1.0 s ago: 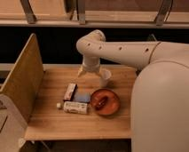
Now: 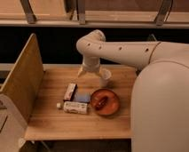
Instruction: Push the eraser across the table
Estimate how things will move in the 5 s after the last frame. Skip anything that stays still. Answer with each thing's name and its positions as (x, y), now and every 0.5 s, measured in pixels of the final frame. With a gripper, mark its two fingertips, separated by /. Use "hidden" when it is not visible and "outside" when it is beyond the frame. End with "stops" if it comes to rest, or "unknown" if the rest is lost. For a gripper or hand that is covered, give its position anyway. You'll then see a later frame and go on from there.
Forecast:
black eraser with white label: (70, 92) (70, 92) (70, 92) (70, 92) (70, 92) (70, 92) (70, 92) (70, 92) (70, 92) (65, 93) (57, 94)
robot's right gripper: (81, 78)/(102, 79) (81, 78)/(102, 79) (83, 78)/(100, 79) (83, 79)/(88, 79) (80, 85)/(81, 85) (80, 85)/(81, 85) (78, 90)/(80, 90) (78, 91)/(79, 91) (78, 93)/(79, 93) (71, 92)/(72, 92) (59, 91)/(60, 91)

